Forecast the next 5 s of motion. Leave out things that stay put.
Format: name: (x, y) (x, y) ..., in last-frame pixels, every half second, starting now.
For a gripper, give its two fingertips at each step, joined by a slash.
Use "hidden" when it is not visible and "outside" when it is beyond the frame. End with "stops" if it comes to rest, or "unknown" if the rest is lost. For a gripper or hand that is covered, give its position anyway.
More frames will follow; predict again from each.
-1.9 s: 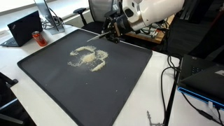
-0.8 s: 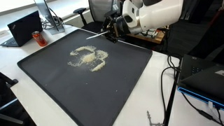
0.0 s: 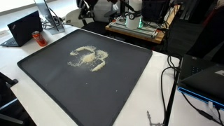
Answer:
white plastic scraper: (74, 17) (70, 16) (76, 21) (81, 27) (85, 32) (89, 37) (89, 43) (88, 51) (87, 55) (86, 56) (84, 57)
gripper: (79, 18)/(79, 18) (70, 15)/(71, 15) (79, 22)/(80, 22) (85, 27)/(85, 27) (85, 28)/(86, 28) (89, 37)/(90, 37) (90, 46)/(90, 46) (88, 51)/(88, 51) (87, 54)/(87, 54) (87, 56)/(87, 55) (86, 56)/(86, 56)

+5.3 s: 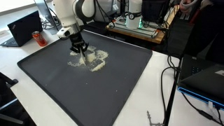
white plastic scraper: (83, 57) (80, 57) (76, 57) (74, 55) (77, 47) (81, 43) (87, 43) (95, 44) (102, 46) (109, 48) (114, 49)
gripper: (84, 56)/(84, 56) (78, 57)/(78, 57) (75, 58)/(75, 58) (75, 55)/(75, 55) (77, 48)/(77, 48) (82, 45)/(82, 45) (83, 43)/(83, 43) (93, 45)/(94, 45) (102, 47)/(103, 47) (108, 46)/(109, 46) (110, 48)/(110, 48)

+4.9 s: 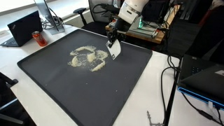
white plastic scraper: (114, 49) (115, 50) (117, 51) (117, 51) (113, 50) (106, 45) (95, 37) (85, 29) (75, 23) (64, 21) (54, 24)
gripper: (110, 47)/(110, 47) (111, 50)/(111, 50) (112, 51)/(113, 51) (113, 52)/(113, 52) (110, 50)/(110, 50) (103, 45)/(103, 45) (93, 39)/(94, 39) (84, 30)/(85, 30) (77, 22)/(77, 22) (67, 22)/(67, 22) (59, 26)/(59, 26)

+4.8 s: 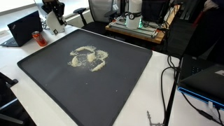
white plastic scraper: (56, 23) (52, 25) (54, 27) (57, 30) (60, 34) (62, 38) (62, 39) (65, 42) (70, 43) (72, 42) (72, 38)
gripper: (61, 24)/(62, 24) (58, 28)/(58, 28) (59, 30)/(59, 30) (61, 31)/(61, 31) (62, 35)/(62, 35) (66, 40)/(66, 40) (65, 40)/(65, 40) (69, 44)/(69, 44) (74, 45)/(73, 45) (76, 43)/(76, 43) (78, 42)/(78, 42)

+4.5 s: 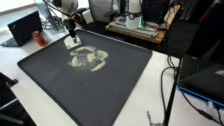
white plastic scraper: (72, 42) (72, 37) (71, 33) (70, 29) (71, 27) (72, 26) (73, 29) (75, 35) (75, 47) (72, 53) (70, 56)
gripper: (77, 43)/(77, 43) (78, 42)/(78, 42) (76, 36)/(76, 36) (75, 31)/(75, 31) (74, 28)/(74, 28) (76, 30)/(76, 30) (77, 32)/(78, 32) (79, 37)/(79, 37) (79, 49)/(79, 49) (75, 54)/(75, 55) (74, 58)/(74, 58)

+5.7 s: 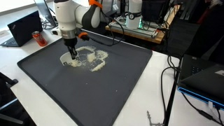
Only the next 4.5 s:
white plastic scraper: (70, 58) (69, 58) (68, 56) (66, 54) (65, 52) (65, 51) (66, 48) (67, 43) (74, 42) (81, 40)
gripper: (73, 59)/(74, 59) (73, 58)/(73, 59) (71, 57)/(72, 57) (70, 55)/(70, 55) (69, 53)/(69, 54) (69, 53)/(69, 53) (69, 50)/(69, 50) (70, 45)/(71, 45) (76, 43)/(76, 44) (82, 41)/(83, 42)

